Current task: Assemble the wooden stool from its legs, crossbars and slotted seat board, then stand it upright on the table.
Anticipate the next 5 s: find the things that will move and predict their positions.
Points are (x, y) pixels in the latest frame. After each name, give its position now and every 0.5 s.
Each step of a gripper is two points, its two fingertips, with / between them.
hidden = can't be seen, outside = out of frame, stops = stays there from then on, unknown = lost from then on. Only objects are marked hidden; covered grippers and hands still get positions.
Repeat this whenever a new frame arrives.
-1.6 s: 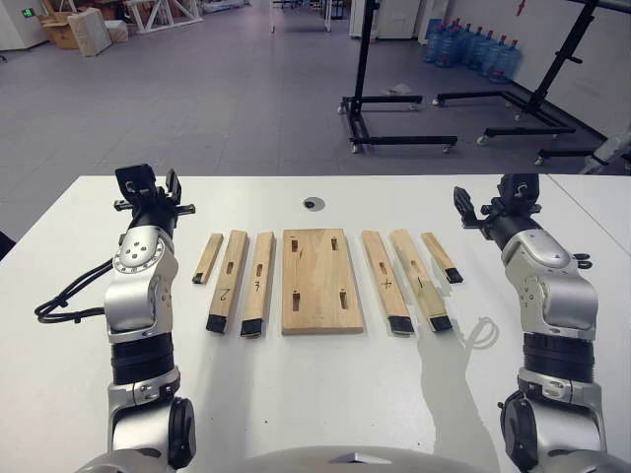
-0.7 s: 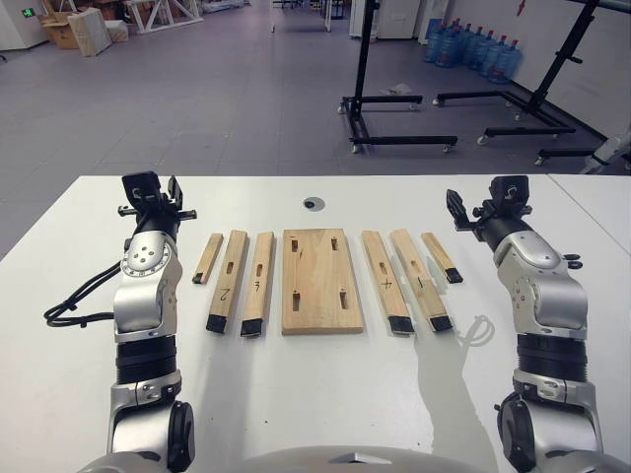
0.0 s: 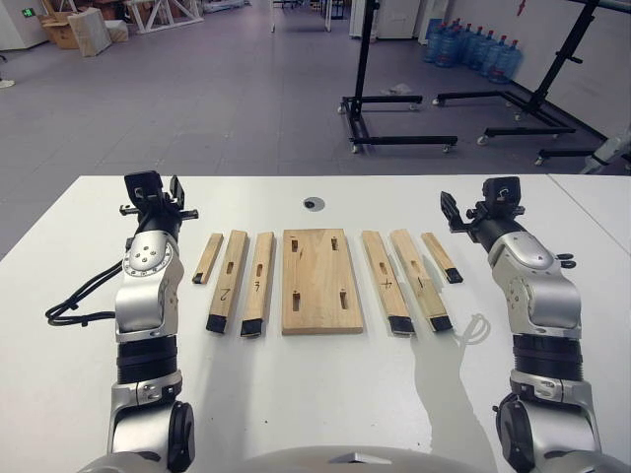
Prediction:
short wooden crossbar: (441, 257) (441, 257) (441, 257) (424, 238) (382, 189) (343, 155) (315, 175) (300, 189) (289, 199) (260, 215) (232, 230)
left gripper: (138, 178)/(175, 174) (132, 186)/(171, 183) (131, 190)/(171, 187) (164, 186)/(199, 183) (234, 178)/(256, 174) (290, 172)/(301, 168) (294, 176)/(304, 172) (294, 178)/(304, 174) (287, 182)/(297, 179) (255, 198)/(266, 195) (222, 215)/(235, 211)
right gripper: (442, 191)/(489, 187) (445, 223)/(488, 217) (439, 251)/(477, 244) (411, 246)/(442, 240) (377, 205)/(400, 196) (344, 175)/(360, 164) (317, 194)/(333, 182) (303, 207)/(318, 193) (302, 216)/(316, 201) (314, 226)/(333, 209) (326, 236)/(350, 218)

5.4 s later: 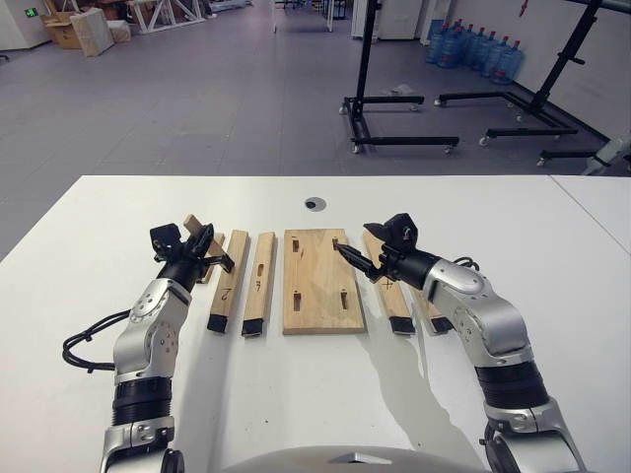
left gripper: (196, 228)/(211, 224) (198, 228)/(213, 225) (203, 228)/(217, 225) (208, 232)/(222, 229) (210, 245)/(228, 243) (208, 221)/(231, 219) (206, 196)/(234, 195) (144, 109)/(178, 107) (102, 75)/(138, 72) (149, 181)/(181, 180) (195, 288)/(225, 287)
right gripper: (335, 244)/(364, 225) (333, 244)/(361, 225) (332, 244)/(360, 225) (331, 244)/(358, 226) (330, 245)/(358, 226) (330, 244)/(357, 225) (329, 242)/(357, 224) (339, 236)/(367, 219) (349, 231)/(379, 215) (352, 233)/(382, 217) (355, 235)/(385, 220)

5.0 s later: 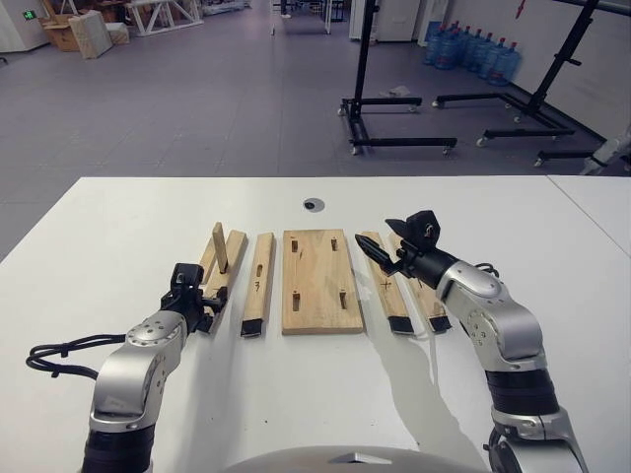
short wooden crossbar: (220, 248) (220, 232) (220, 216) (236, 181) (276, 119) (292, 118) (297, 122) (307, 125) (339, 136) (342, 163) (320, 181)
wooden leg marked 2: (220, 281) (223, 267) (227, 253) (259, 218) (333, 152) (354, 151) (359, 155) (367, 157) (388, 156) (385, 172) (368, 188)
left gripper: (195, 288)/(225, 287) (203, 277)/(229, 276) (210, 266)/(234, 266) (242, 241)/(262, 240) (310, 195)/(325, 193) (329, 194)/(344, 193) (333, 199)/(347, 198) (326, 197)/(341, 196) (286, 184)/(299, 181) (267, 211)/(283, 207) (271, 219)/(291, 215)
right gripper: (355, 235)/(385, 220) (355, 232)/(385, 217) (355, 229)/(385, 215) (368, 191)/(385, 189) (402, 100)/(383, 128) (384, 69)/(365, 108) (361, 77)/(346, 103) (362, 91)/(353, 109) (377, 116)/(384, 124) (359, 156)/(375, 148) (341, 180)/(352, 163)

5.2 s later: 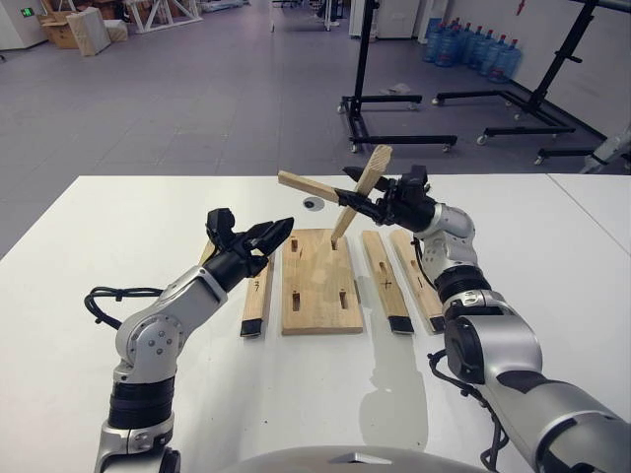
short wooden crossbar: (312, 188) (312, 204) (306, 201) (308, 203) (317, 190) (313, 206) (314, 203) (303, 210) stops
wooden leg marked 2: (361, 194) (356, 207) (350, 205) (352, 208) (365, 195) (363, 206) (364, 203) (352, 210) (350, 212) stops
slotted wooden seat board: (319, 281) (319, 281) (319, 281) (318, 283) (310, 295) (310, 295) (310, 295) (310, 295) (309, 296) (308, 298) (305, 300)
left gripper: (272, 222)/(294, 218) (275, 227)/(296, 223) (279, 227)/(300, 224) (281, 228)/(302, 224) (282, 228)/(304, 225) (282, 228)/(303, 225) (282, 230)/(303, 227) stops
right gripper: (334, 189)/(343, 169) (329, 205)/(337, 184) (323, 204)/(331, 182) (325, 206)/(333, 185) (339, 189)/(347, 170) (339, 203)/(343, 183) (339, 200)/(344, 180) (327, 209)/(331, 188) (324, 210)/(329, 190) (325, 199)/(331, 183) (323, 204)/(328, 186)

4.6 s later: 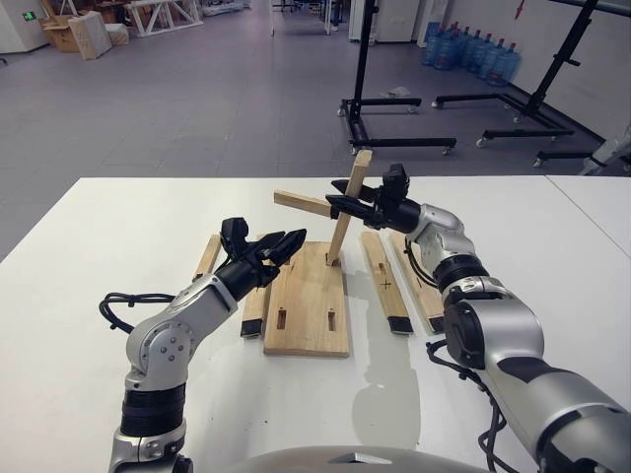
short wooden crossbar: (307, 204) (302, 211) (296, 223) (300, 223) (303, 221) stops
wooden leg marked 2: (349, 207) (346, 212) (343, 220) (344, 225) stops
wooden leg marked 1: (420, 280) (420, 280) (420, 280) (420, 280) (420, 280) (420, 280) (420, 280) (420, 280) (422, 279) (439, 258) (360, 115)
slotted wooden seat board: (308, 299) (305, 301) (303, 304) (293, 310) stops
left gripper: (285, 232)/(307, 230) (285, 232)/(307, 230) (286, 232)/(307, 230) (286, 232)/(308, 230) (284, 232)/(306, 230) (274, 229)/(295, 226) (177, 210)/(202, 199) (134, 201)/(160, 185) (148, 203)/(173, 188) (156, 197)/(181, 183) (247, 124)/(264, 116)
right gripper: (325, 196)/(331, 181) (323, 206)/(327, 188) (318, 221)/(322, 200) (321, 218)/(325, 204) (333, 235)/(338, 218) (368, 249)/(376, 229) (420, 267)/(450, 258) (417, 287)/(453, 285) (416, 293)/(445, 290) (432, 277)/(457, 275) (382, 173)/(402, 162)

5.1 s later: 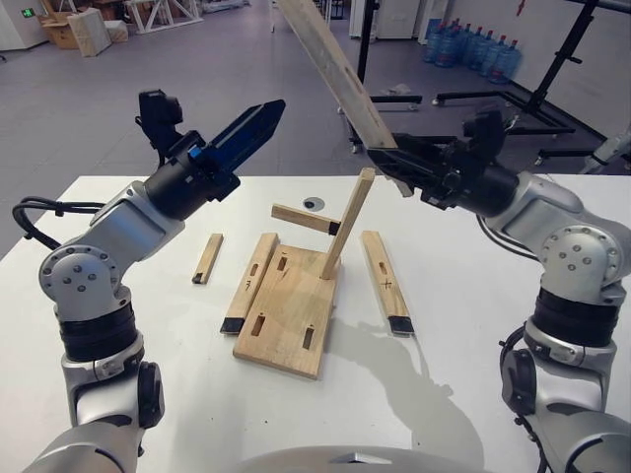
wooden leg marked 2: (348, 224) (348, 224) (348, 224) (348, 224) (348, 224) (348, 224) (348, 224) (349, 224) (348, 221) (344, 215) (340, 208)
wooden leg marked 1: (338, 82) (299, 115) (284, 138) (276, 139) (278, 138) (238, 142) (202, 152) (193, 156) (192, 158) (197, 165) (202, 172)
slotted wooden seat board: (290, 310) (290, 310) (290, 310) (290, 310) (290, 310) (290, 310) (290, 310) (291, 310) (297, 310) (311, 308) (325, 306)
left gripper: (270, 106)/(285, 101) (283, 118)/(287, 83) (284, 93)/(269, 44) (289, 98)/(277, 57) (289, 100)/(286, 78) (245, 111)/(248, 95) (210, 127)/(226, 126) (201, 132)/(222, 138) (199, 135)/(220, 140) (204, 140)/(222, 144) (208, 146)/(224, 147)
right gripper: (368, 150)/(386, 136) (332, 181)/(351, 166) (321, 202)/(335, 187) (315, 203)/(329, 189) (315, 201)/(329, 188) (364, 231)/(368, 204) (337, 297)/(347, 250) (288, 340)/(306, 287) (285, 343)/(303, 291) (316, 317)/(334, 269) (347, 291)/(365, 246)

